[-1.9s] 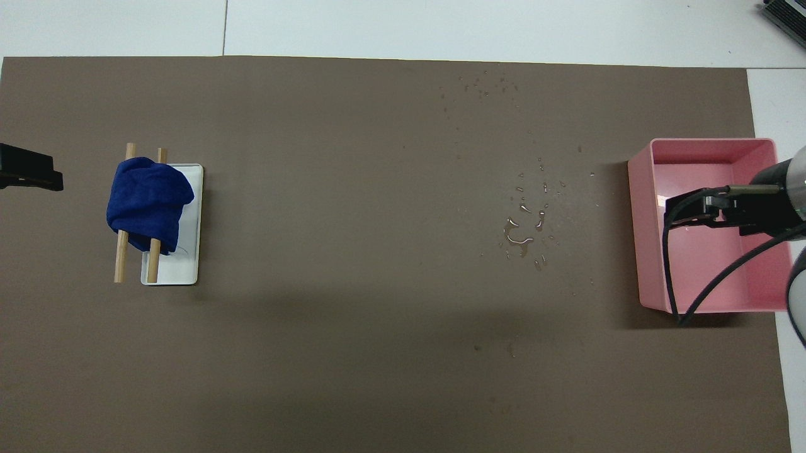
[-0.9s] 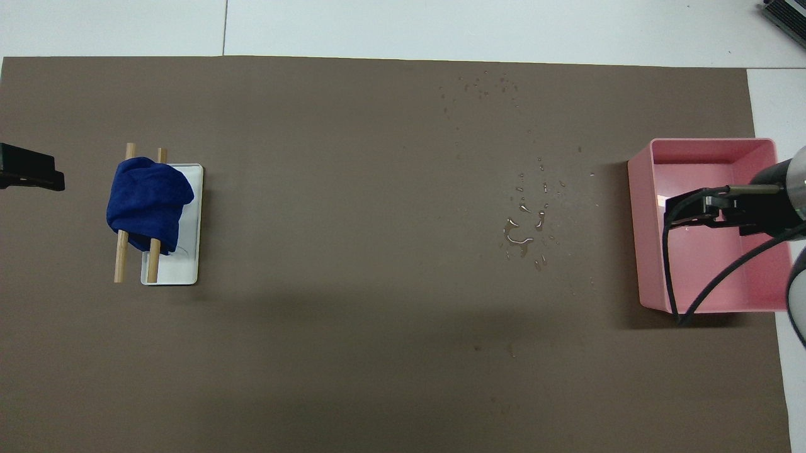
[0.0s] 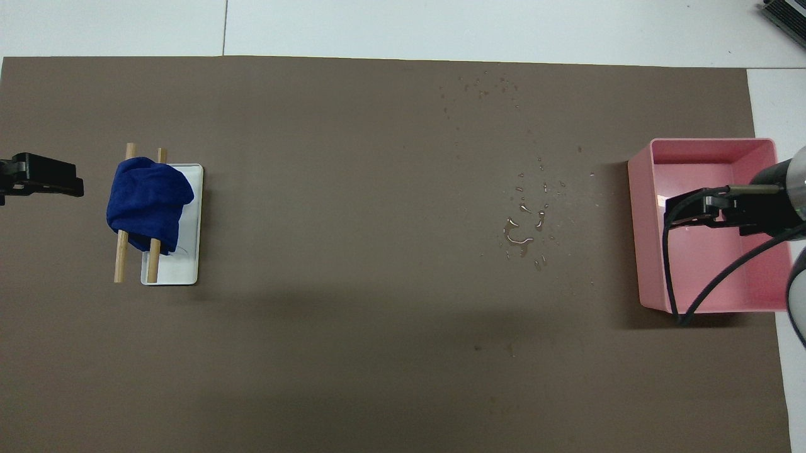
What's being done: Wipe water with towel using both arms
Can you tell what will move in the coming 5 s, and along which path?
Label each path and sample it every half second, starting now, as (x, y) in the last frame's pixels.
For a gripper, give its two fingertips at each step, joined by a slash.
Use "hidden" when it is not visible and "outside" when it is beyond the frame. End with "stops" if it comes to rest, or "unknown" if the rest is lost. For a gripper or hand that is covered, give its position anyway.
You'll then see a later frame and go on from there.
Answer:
blue towel: (149, 204) (149, 204) (149, 204) (149, 204) (149, 204) (149, 203) (145, 202) (153, 199) (226, 208) (334, 227) (411, 224)
robot's left gripper: (72, 183)/outside (92, 185)/(26, 195) (118, 195)/(60, 201) (132, 183)/(86, 188) (136, 184)/(98, 188) (132, 187)/(112, 189) (118, 188)/(114, 188) (107, 179)/(103, 180) (190, 183)/(186, 186) (320, 213)/(317, 218) (389, 201)/(389, 206)
robot's right gripper: (741, 227)/(670, 221) (741, 227)/(670, 221) (742, 227)/(671, 221) (743, 227)/(671, 221) (741, 227)/(669, 222) (740, 227)/(668, 221) (740, 226)/(668, 221) (742, 226)/(670, 220) (759, 228)/(685, 220) (713, 235)/(648, 208) (607, 250)/(567, 196)

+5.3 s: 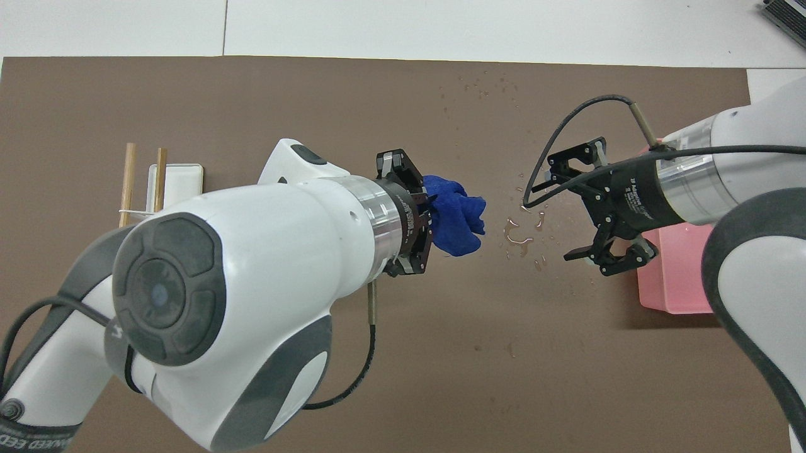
blue towel: (452, 215) (462, 205) (486, 207) (492, 202) (490, 183) (504, 148) (526, 117) (530, 100) (528, 114) (519, 149) (517, 180)
robot's left gripper: (429, 195)/(430, 201) (448, 188)/(450, 193) (476, 190)/(478, 196) (476, 189)/(478, 194) (460, 159)/(479, 214) (377, 130)/(390, 203) (306, 148)/(293, 215) (229, 184)/(185, 235) (151, 210)/(85, 236) (100, 219)/(27, 224) (86, 226)/(11, 226)
robot's right gripper: (568, 252)/(538, 191) (523, 231)/(506, 166) (498, 236)/(484, 172) (484, 209)/(482, 192) (488, 189)/(487, 174) (513, 152)/(511, 138) (541, 115)/(539, 104) (547, 91)/(543, 81) (540, 114)/(536, 105) (524, 153)/(520, 145) (527, 201)/(522, 193)

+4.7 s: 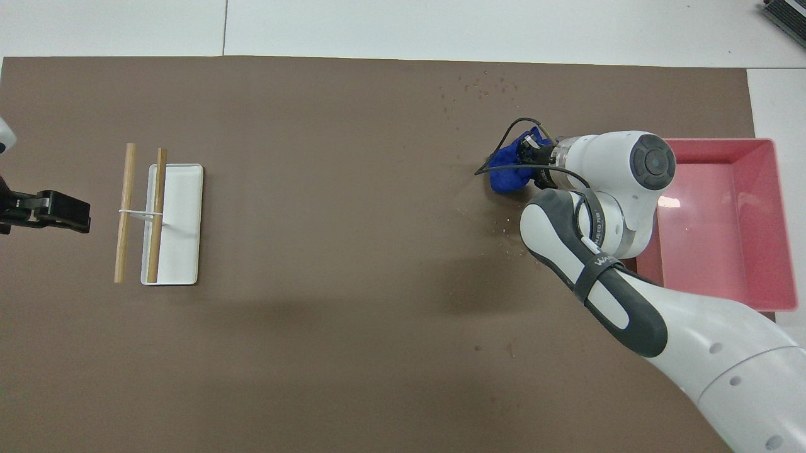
blue towel: (515, 164) (520, 194) (523, 251) (509, 246) (504, 212) (508, 151) (562, 145) (681, 186) (716, 238) (696, 260) (690, 263)
robot's left gripper: (80, 221)/(4, 223) (85, 226)/(10, 225) (80, 206)/(3, 203) (74, 207)/outside (72, 207)/outside (69, 207)/outside (81, 207)/(5, 201) stops
robot's right gripper: (522, 169)/(517, 162) (530, 233)/(524, 226) (531, 273)/(524, 266) (517, 251)/(511, 244) (511, 208)/(505, 201) (522, 139)/(516, 131) (575, 138)/(567, 130) (698, 177)/(687, 172) (729, 232)/(718, 230) (712, 254)/(695, 252) (749, 220)/(697, 220)

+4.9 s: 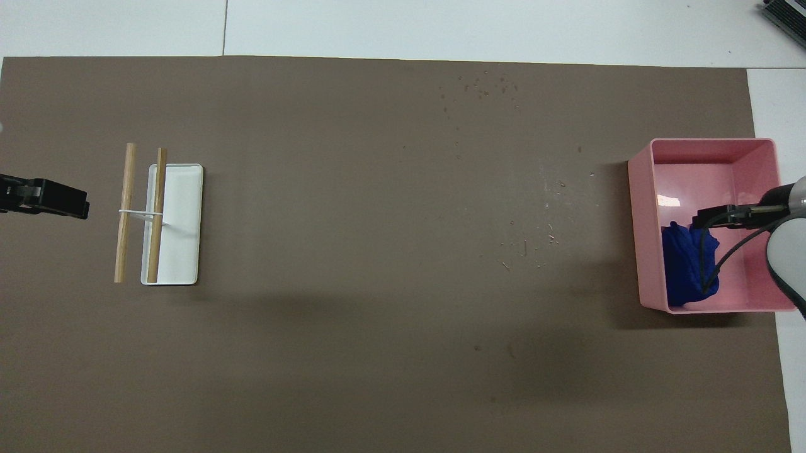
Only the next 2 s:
robot's right gripper: (747, 224)/(696, 223) (696, 217)/(640, 214) (711, 201)/(645, 193) (743, 210)/(673, 202) (750, 216)/(680, 208)

